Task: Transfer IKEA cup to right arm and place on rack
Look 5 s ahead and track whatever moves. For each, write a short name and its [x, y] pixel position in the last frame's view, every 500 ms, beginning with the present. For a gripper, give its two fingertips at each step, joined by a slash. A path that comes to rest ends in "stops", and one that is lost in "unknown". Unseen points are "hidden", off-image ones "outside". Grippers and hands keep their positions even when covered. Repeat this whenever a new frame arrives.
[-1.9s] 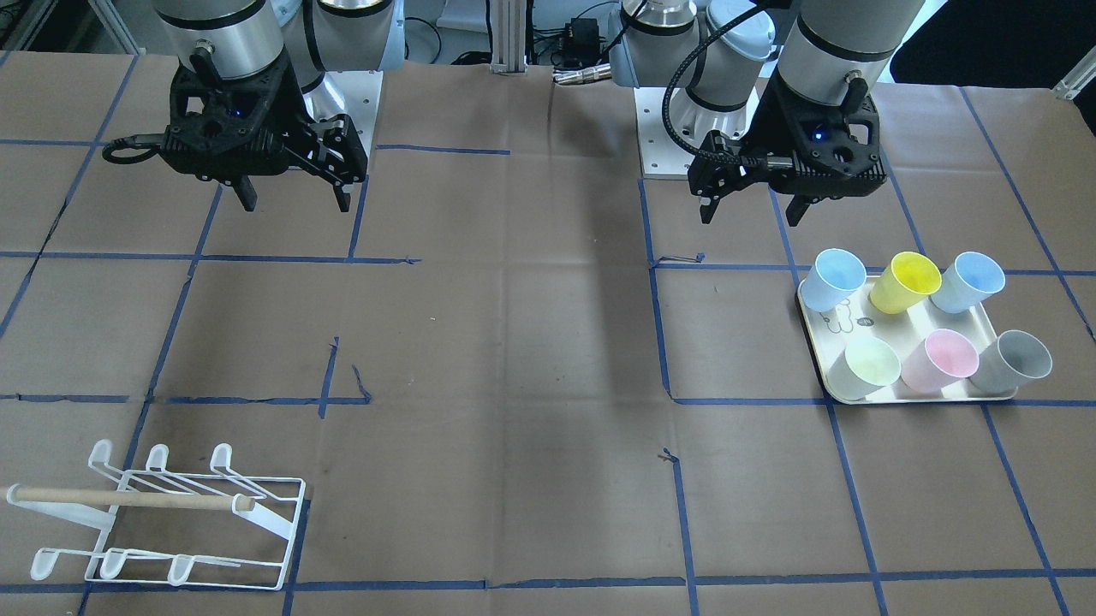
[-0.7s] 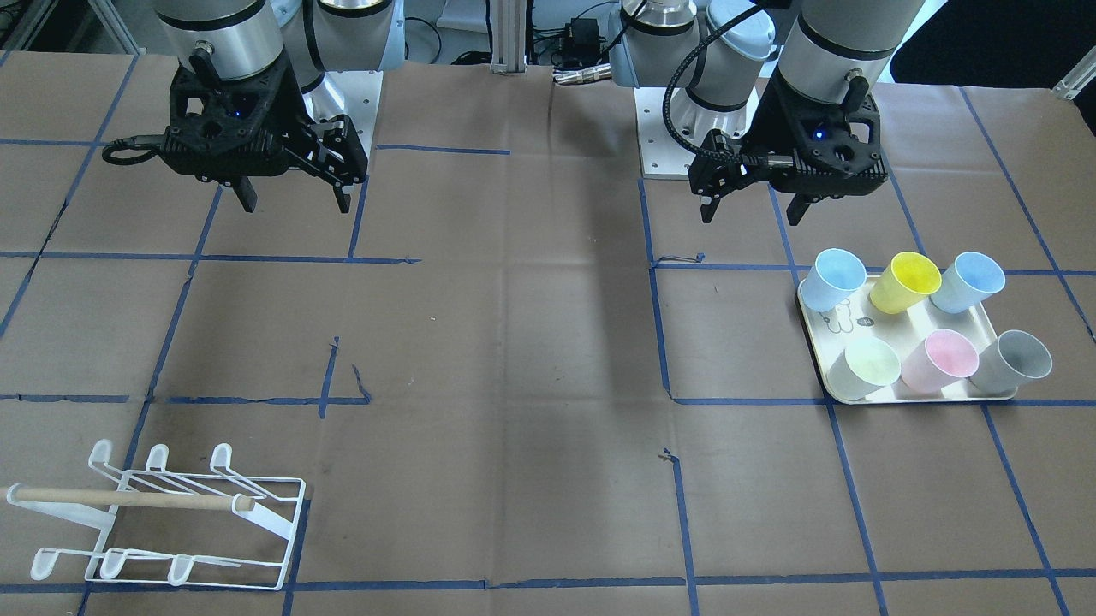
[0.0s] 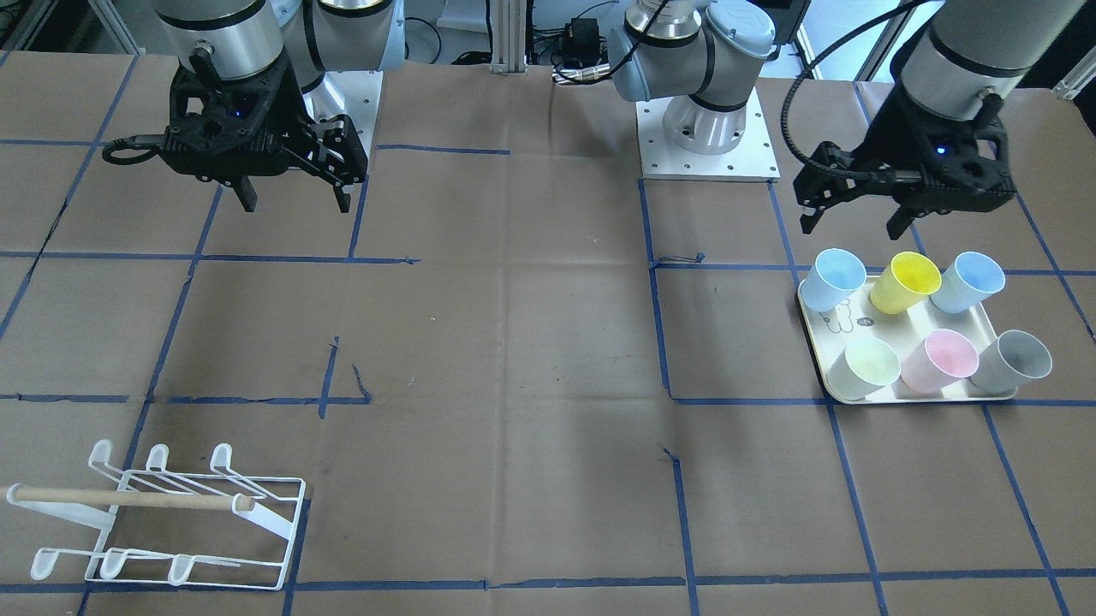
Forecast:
pale white cup: [863, 366] [863, 366] [863, 366] [863, 366] [863, 366] [863, 366] [866, 368] [868, 369] [886, 372] [916, 352] [874, 338]
robot's left gripper: [886, 234]/[807, 229] [965, 244]/[892, 239] [935, 288]/[867, 285] [906, 326]/[843, 323] [891, 342]/[831, 339] [881, 352]/[823, 349] [873, 355]/[824, 352] [857, 360]/[842, 359] [880, 358]/[878, 358] [913, 330]/[911, 330] [853, 312]/[851, 312]
robot's right gripper: [343, 206]/[258, 206] [343, 206]/[258, 206] [343, 207]/[259, 206] [343, 207]/[259, 207] [344, 207]/[259, 206] [344, 207]/[259, 206] [344, 206]/[259, 206] [344, 206]/[259, 206] [345, 207]/[261, 207] [373, 248]/[290, 254] [419, 299]/[347, 309]

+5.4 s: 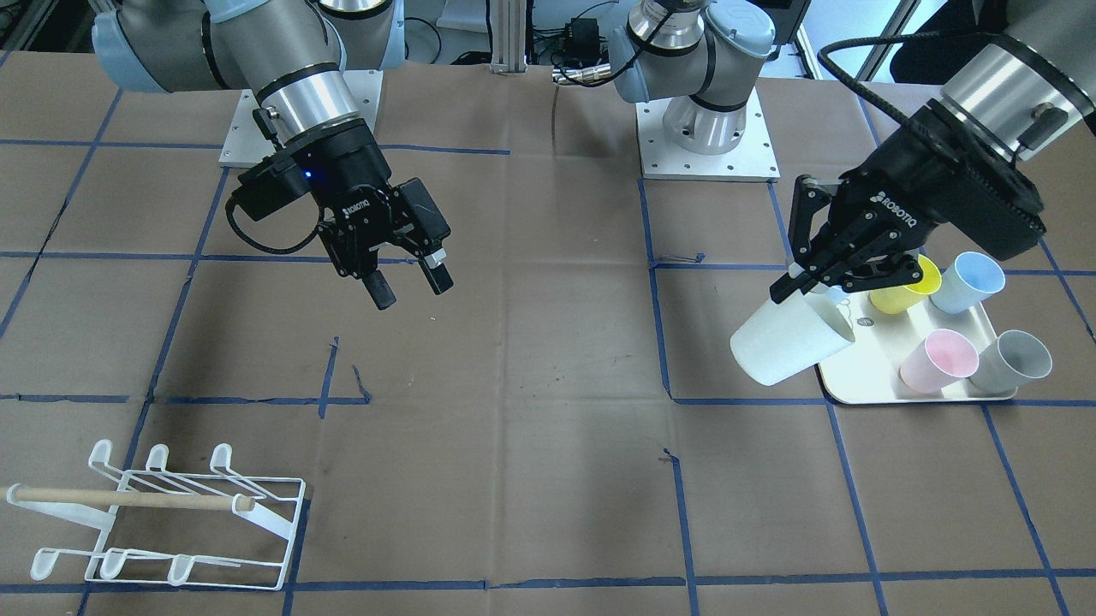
pale white cup: [791, 337] [727, 327] [662, 317] [618, 306] [600, 293] [586, 282] [587, 281] [586, 280] [584, 279] [587, 276] [569, 285]
robot's left gripper: [777, 302]/[775, 300] [695, 302]/[693, 300] [633, 283]/[632, 281] [586, 256]/[585, 254] [563, 240]/[562, 238] [584, 249]/[583, 247] [583, 248]/[582, 246] [582, 247]/[580, 245] [581, 246]/[580, 244] [581, 246]/[580, 244] [592, 260]/[575, 232]
robot's right gripper: [442, 290]/[391, 305] [458, 275]/[438, 291] [470, 276]/[461, 294] [491, 290]/[491, 297] [506, 289]/[509, 295] [509, 285]/[514, 293] [538, 289]/[541, 295] [559, 299]/[560, 303] [570, 301]/[569, 304] stops

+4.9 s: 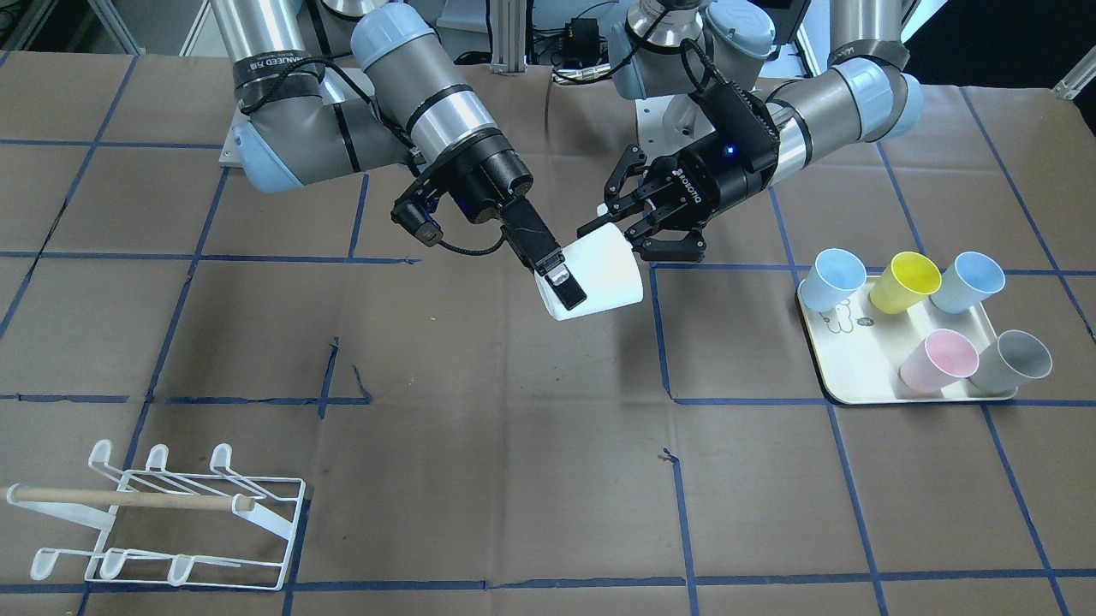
pale white cup: [589, 274] [519, 311] [449, 349] [378, 387] [307, 421] [160, 530] [143, 566] [164, 577] [192, 582] [198, 574] [202, 568]
robot's left gripper: [586, 253]/[578, 240] [615, 276]/[577, 216] [720, 315]/[661, 249] [815, 385]/[742, 344] [817, 371]/[736, 363] [816, 259]/[735, 261] [818, 217]/[740, 218] [881, 196]/[811, 195] [902, 187]/[839, 187] [873, 223]/[815, 224] [855, 258]/[801, 259]
robot's right gripper: [577, 302]/[575, 305] [576, 304]/[574, 307] [496, 358]/[503, 359] [350, 413]/[351, 421] [244, 474]/[217, 481] [150, 562]/[93, 562] [155, 603]/[92, 602] [167, 606]/[107, 604] [188, 593]/[115, 590] [185, 586]/[100, 584] [186, 541]/[85, 548]

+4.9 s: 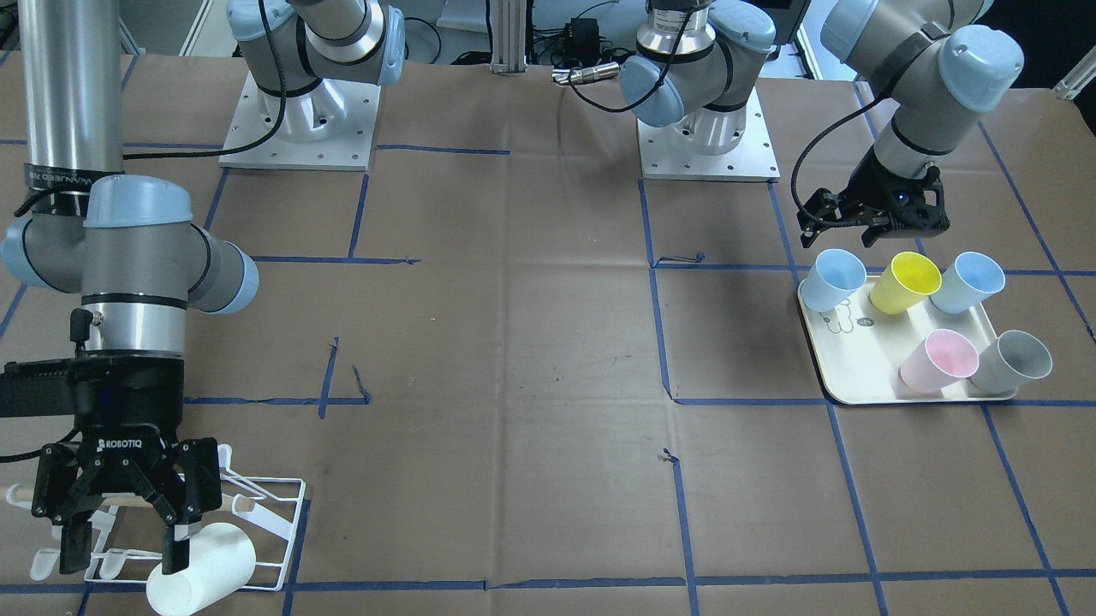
light blue cup: [832, 279] [835, 282] [837, 285] [849, 288] [921, 289] [863, 338] [789, 353] [705, 342] [620, 332] [590, 322] [582, 312]
robot's left gripper: [858, 250]/[803, 251] [849, 270]/[797, 271] [839, 275]/[805, 276] [845, 280]/[844, 280] [902, 276]/[901, 276] [881, 320]/[879, 319] [766, 344]/[764, 342] [681, 367]/[679, 365] [603, 309]/[602, 308] [581, 281]/[580, 279] [579, 276]/[578, 275]
robot's right gripper: [173, 559]/[77, 562] [263, 491]/[164, 509] [328, 411]/[265, 437] [386, 358]/[365, 382] [413, 295]/[419, 317] [423, 299]/[436, 312] [426, 300]/[438, 312] [450, 298]/[457, 307] [493, 294]/[496, 295] [502, 300]/[504, 298] [513, 308]/[511, 301]

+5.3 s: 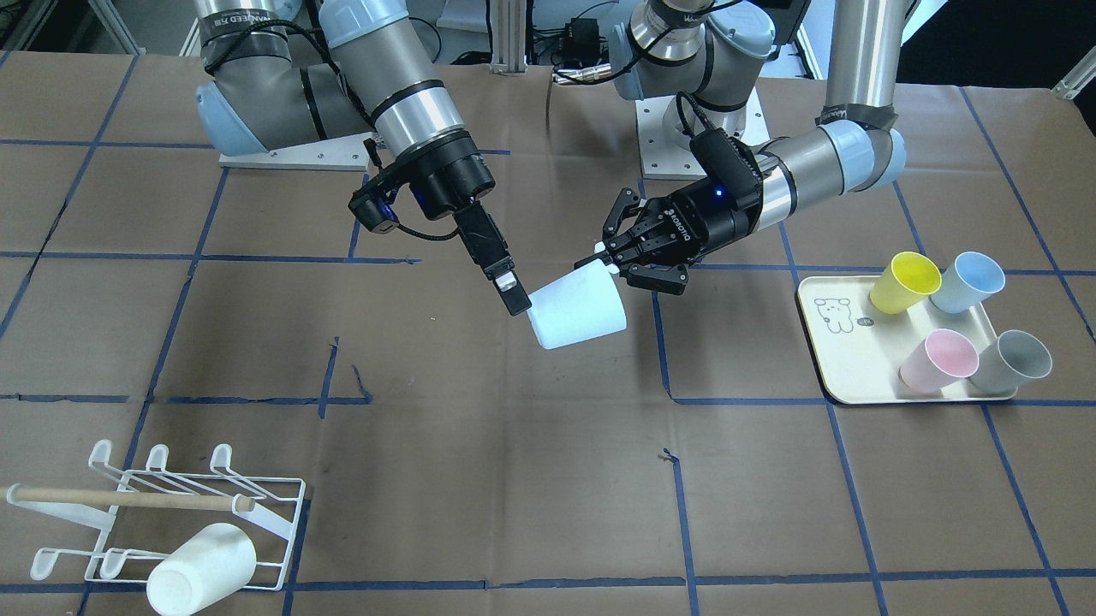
light blue cup: [577, 306] [576, 306] [577, 305] [578, 304] [581, 302] [584, 300] [582, 304] [555, 317] [415, 368] [280, 407] [152, 430]
robot's left gripper: [576, 275]/[576, 273] [575, 275]/[574, 273] [575, 275]/[574, 273] [575, 274]/[574, 273] [577, 277]/[576, 274] [593, 296]/[573, 260] [657, 320]/[611, 250] [772, 366]/[712, 298] [847, 455]/[778, 414] [825, 405]/[748, 396] [818, 277]/[738, 277]
robot's right gripper: [521, 309]/[518, 301] [550, 318]/[543, 309] [559, 329]/[551, 318] [561, 331]/[553, 321] [569, 330]/[561, 322] [572, 329]/[563, 321] [571, 330]/[563, 322] [548, 347]/[542, 339] [403, 404]/[404, 397] [244, 439]/[238, 436] [122, 462]/[90, 451]

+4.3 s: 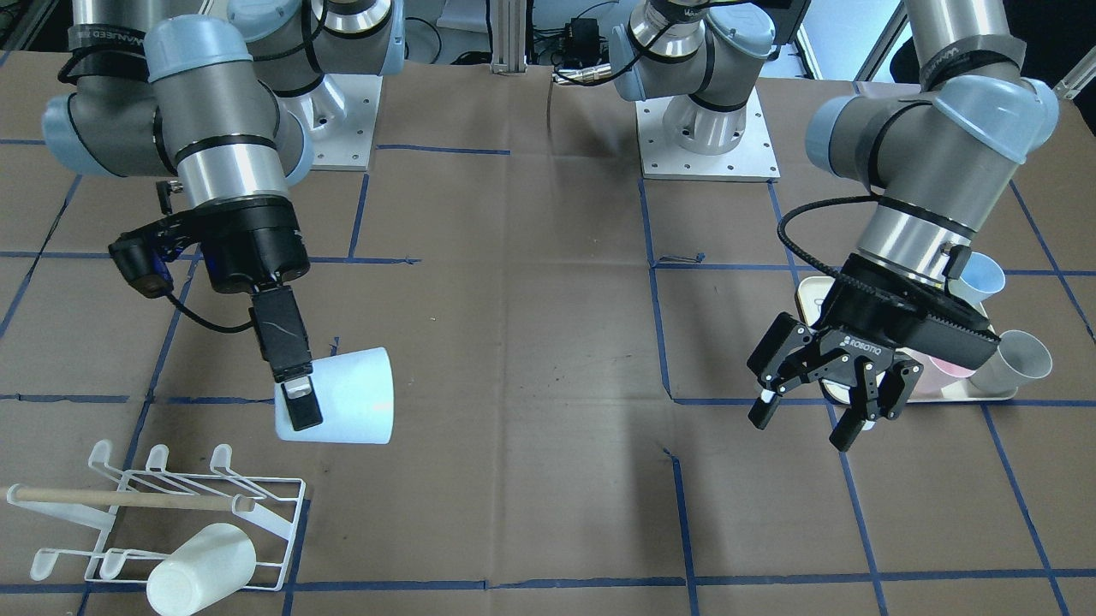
light blue cup: [336, 397] [207, 420] [79, 443] [29, 485] [10, 517] [16, 542] [22, 566] [39, 572] [59, 570] [77, 568] [77, 568]
robot's left gripper: [834, 446]/[759, 425] [826, 332]/[747, 330] [807, 237]/[728, 238] [800, 229]/[721, 229] [797, 237]/[718, 236] stops
robot's right gripper: [311, 423]/[309, 420] [165, 455]/[148, 448] [62, 473]/[14, 458] outside outside outside outside [18, 598]/outside [32, 590]/outside [1, 571]/outside [63, 496]/outside

